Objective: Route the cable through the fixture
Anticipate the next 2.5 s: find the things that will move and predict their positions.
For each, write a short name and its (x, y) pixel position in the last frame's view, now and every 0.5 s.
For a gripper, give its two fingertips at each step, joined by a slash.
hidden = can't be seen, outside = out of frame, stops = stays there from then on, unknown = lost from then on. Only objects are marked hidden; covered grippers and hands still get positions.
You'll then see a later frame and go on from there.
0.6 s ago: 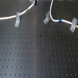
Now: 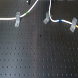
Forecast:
white cable with colored bands: (40, 14) (40, 14) (40, 15) (40, 15) (40, 15) (39, 16)
robot gripper: outside outside (47, 3)/(49, 2) (46, 4)/(48, 4) (44, 7)/(46, 6) (42, 9)/(44, 8)

